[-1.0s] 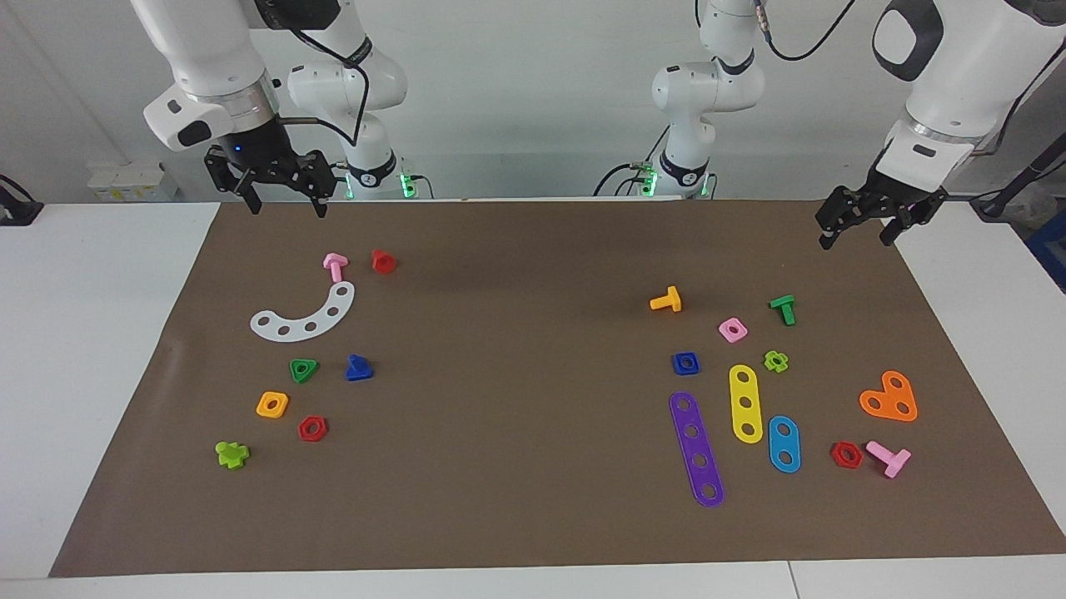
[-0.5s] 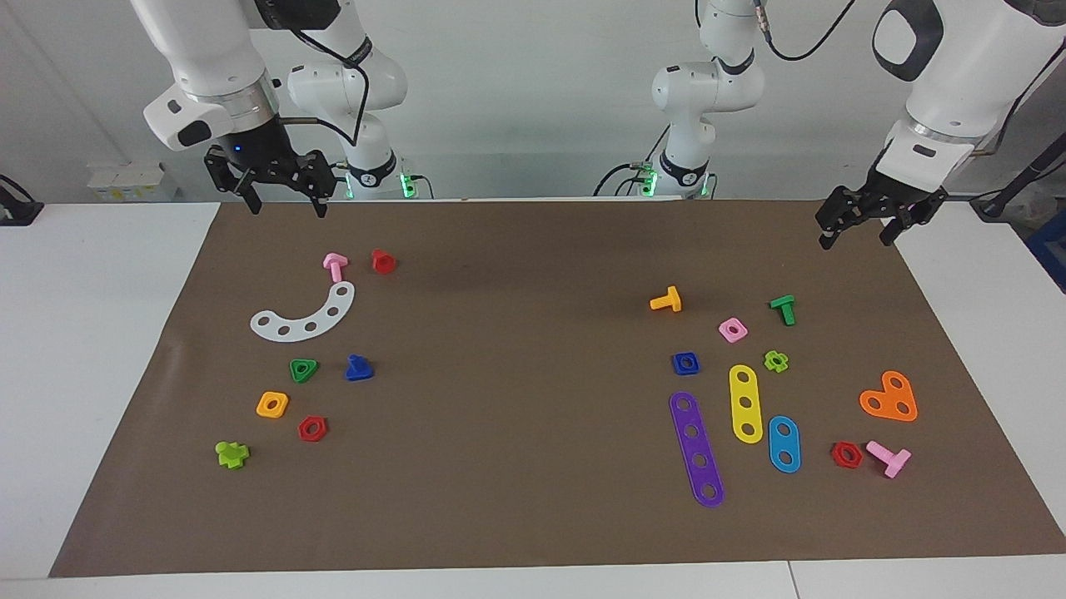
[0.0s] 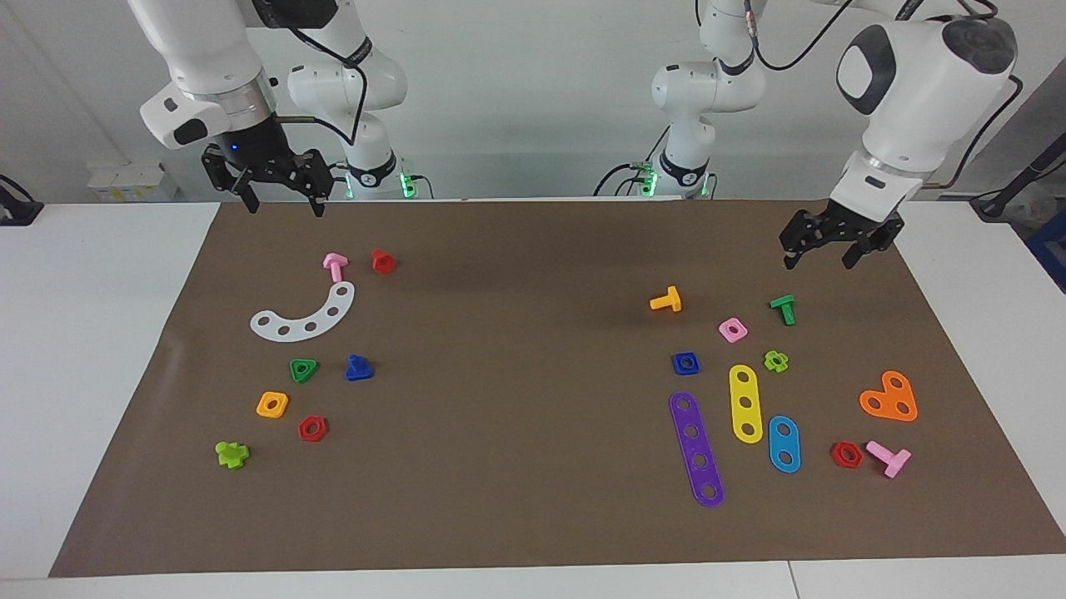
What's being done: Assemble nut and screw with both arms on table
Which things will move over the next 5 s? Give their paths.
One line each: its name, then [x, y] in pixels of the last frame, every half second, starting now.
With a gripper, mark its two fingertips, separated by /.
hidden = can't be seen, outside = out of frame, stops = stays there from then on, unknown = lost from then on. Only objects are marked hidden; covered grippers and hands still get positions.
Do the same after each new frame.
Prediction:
blue screw: [358, 368] [358, 368] [358, 368] [358, 368] [358, 368] [358, 368] [367, 368] [415, 366] [491, 357] [526, 346] [528, 344]
blue square nut: [685, 363] [685, 363] [685, 363] [685, 363] [686, 366] [687, 370] [668, 376] [647, 375] [623, 370] [594, 363] [573, 353]
robot's left gripper: [794, 263]/[849, 262] [724, 338]/[772, 338] [679, 370]/[721, 368] [677, 372]/[709, 370] [674, 367]/[695, 365] [677, 371]/[698, 369] [655, 381]/[677, 380] [633, 375]/[656, 375] [612, 371]/[637, 371] [580, 367]/[604, 367] [565, 357]/[588, 358]
robot's right gripper: [256, 208]/[317, 212] [258, 224]/[316, 227] [275, 284]/[328, 287] [298, 346]/[347, 348] [333, 368]/[376, 367] [340, 366]/[376, 363] [354, 365]/[363, 365] [405, 362]/[415, 361] [494, 355]/[503, 357] [527, 339]/[536, 340] [514, 335]/[543, 340]

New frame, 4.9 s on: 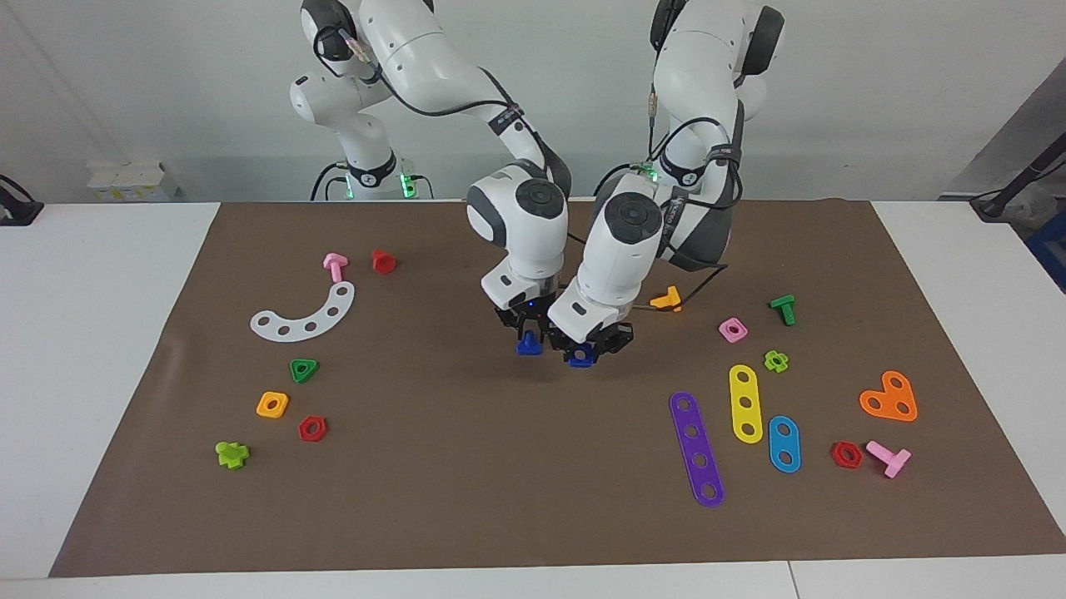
blue square nut: [580, 356] [554, 344] [533, 331] [527, 324] [526, 323] [528, 320] [527, 327] stops
robot's left gripper: [567, 358]/[591, 360] [540, 347]/[564, 348] [517, 332]/[539, 334] [513, 326]/[535, 328] [513, 328]/[535, 329] [514, 323]/[536, 324] [512, 328]/[534, 328] [517, 334]/[539, 334] [519, 337]/[541, 337] [533, 347]/[578, 343] [677, 375]/[721, 359]
robot's right gripper: [521, 338]/[539, 341] [472, 314]/[520, 322] [348, 281]/[402, 289] [266, 255]/[324, 259] [263, 251]/[324, 252] [249, 248]/[310, 247] stops

